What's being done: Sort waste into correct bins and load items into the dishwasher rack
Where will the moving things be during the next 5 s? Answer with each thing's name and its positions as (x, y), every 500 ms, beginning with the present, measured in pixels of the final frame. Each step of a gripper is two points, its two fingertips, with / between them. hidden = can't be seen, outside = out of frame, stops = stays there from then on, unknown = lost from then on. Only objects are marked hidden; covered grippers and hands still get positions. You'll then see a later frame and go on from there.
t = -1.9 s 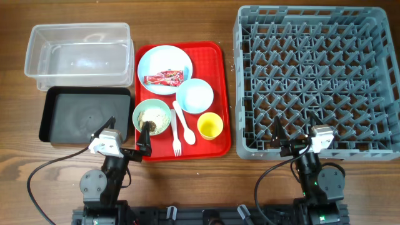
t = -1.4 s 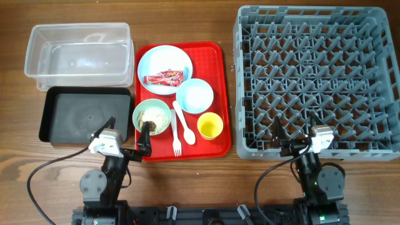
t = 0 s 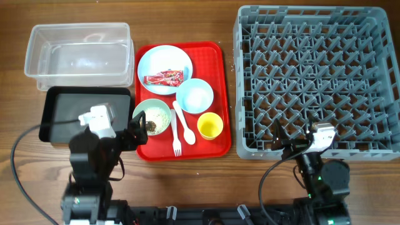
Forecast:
red candy wrapper: (164, 78) (164, 78) (164, 78) (165, 77) (159, 68) (117, 45) (78, 58) (79, 58) (79, 59) hidden hidden
robot's left gripper: (113, 116)/(143, 113) (113, 120)/(144, 111) (132, 65)/(164, 63) (155, 67)/(179, 79) (167, 81)/(167, 81) (101, 33)/(102, 33) (122, 43)/(140, 42) (141, 34)/(164, 34) (160, 60)/(170, 61) (139, 39)/(139, 39) (105, 64)/(123, 58)
robot's right gripper: (276, 120)/(308, 116) (273, 113)/(306, 112) (269, 110)/(301, 110) (269, 112)/(301, 112) stops

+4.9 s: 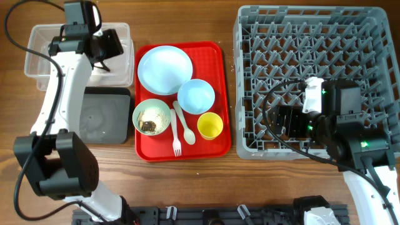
green bowl: (152, 117) (151, 118) (151, 120) (150, 121) (125, 113) (103, 105) (88, 98) (119, 97) (159, 124) (155, 125) (155, 125)
rice and food scraps: (152, 121) (152, 122) (151, 124) (151, 125) (121, 122) (102, 122) (99, 124) stops
robot's left gripper: (101, 51)/(119, 45) (155, 111)/(175, 109) (168, 123)/(174, 122) (166, 120)/(166, 120) (122, 102)/(122, 102) (95, 94)/(95, 94) (74, 89)/(74, 89) (118, 90)/(118, 90) (175, 121)/(176, 121) (188, 105)/(203, 107) (202, 125)/(202, 125)

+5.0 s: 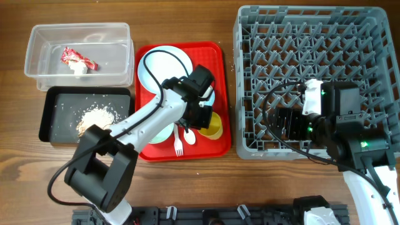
yellow cup: (210, 126) (227, 79) (239, 93) (238, 93) (262, 100) (292, 110) (295, 118) stops
light blue bowl: (196, 97) (196, 97) (196, 97) (196, 97) (196, 97) (196, 97) (196, 97) (196, 97) (196, 97) (218, 77) (240, 55)
robot's left gripper: (202, 125)/(202, 125) (220, 84)/(220, 84) (234, 98)/(234, 98) (234, 98)/(234, 98) (178, 92)/(190, 87) (143, 96)/(158, 91) (143, 96)/(158, 91) (110, 111)/(128, 101) (95, 116)/(116, 101) stops
robot's right gripper: (269, 117)/(302, 118) (238, 113)/(255, 100) (233, 108)/(239, 94) (234, 106)/(238, 93) (255, 108)/(274, 104) (294, 112)/(318, 117) (282, 114)/(314, 121) (229, 81)/(258, 71) (201, 105)/(219, 104) (219, 104)/(220, 104) (266, 55)/(266, 55)

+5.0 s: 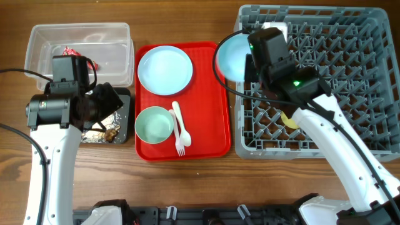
yellow cup: (295, 116) (295, 116) (295, 116) (295, 116) (295, 116) (295, 116) (304, 123) (308, 123) (310, 123) (308, 122) (305, 118)
light blue bowl: (238, 58) (274, 27) (287, 13) (279, 14) (273, 18) (275, 20) (263, 38) (249, 63) (248, 64) (249, 61) (252, 54)
robot's right gripper: (261, 59)/(261, 59) (314, 6)/(314, 6) (293, 23)/(294, 23) (287, 17)/(287, 17) (284, 25)/(285, 25) (287, 20)/(287, 20) (272, 41)/(273, 41) (253, 72)/(267, 70) (316, 115)/(318, 116) (302, 138)/(302, 138) (308, 106)/(310, 107)

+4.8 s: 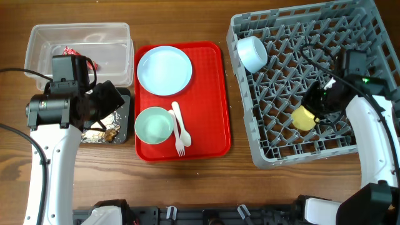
yellow cup: (305, 117) (306, 119) hidden hidden hidden hidden (302, 115) (302, 118) (302, 123) (301, 129) (301, 129)
light blue bowl: (252, 54) (252, 54) (253, 50) (253, 49) (254, 49) (253, 50) (252, 51) (251, 54) (250, 58) (249, 63) (249, 63)
grey dishwasher rack: (318, 81) (318, 81) (318, 82) (318, 82) (318, 83) (318, 83) (318, 84) (317, 86) (315, 90) (314, 94) (314, 94)
robot's left gripper: (94, 115)/(118, 98) (94, 115)/(118, 98) (94, 115)/(118, 98) (94, 115)/(118, 98) (94, 115)/(118, 98) (94, 115)/(118, 98) (93, 115)/(118, 98) (93, 115)/(118, 97) (93, 115)/(118, 97) (93, 118)/(119, 99) (72, 139)/(98, 112)
robot's right gripper: (307, 107)/(309, 108) (278, 114)/(280, 115) (249, 129)/(252, 129) (256, 148)/(259, 149) (260, 152)/(263, 153) (289, 120)/(291, 121) (300, 150)/(300, 151) (303, 159)/(304, 159) (300, 166)/(300, 166) (286, 95)/(302, 103) (177, 125)/(195, 117)

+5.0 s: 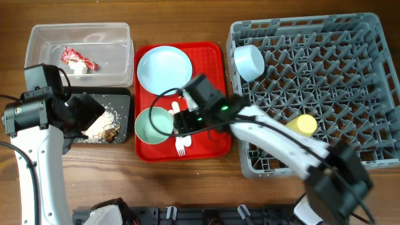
green bowl: (154, 124) (158, 131) (229, 62) (288, 25) hidden (320, 32) (308, 39) (294, 49) (282, 59) stops
white plastic spoon: (182, 125) (183, 125) (194, 120) (198, 118) (198, 118) (198, 118) (198, 118) (198, 118) (198, 118) (201, 117) (206, 110)
white plastic fork: (177, 133) (178, 133) (188, 129) (192, 128) stops
robot's right gripper: (177, 125)/(195, 117) (175, 126)/(176, 125) (240, 64)/(240, 64) (319, 30)/(319, 30) (341, 38)/(341, 38) (331, 31)/(331, 31) (316, 40)/(316, 40) (283, 60)/(287, 59) (211, 97)/(234, 88) (197, 121)/(207, 118) (206, 119)/(208, 118)

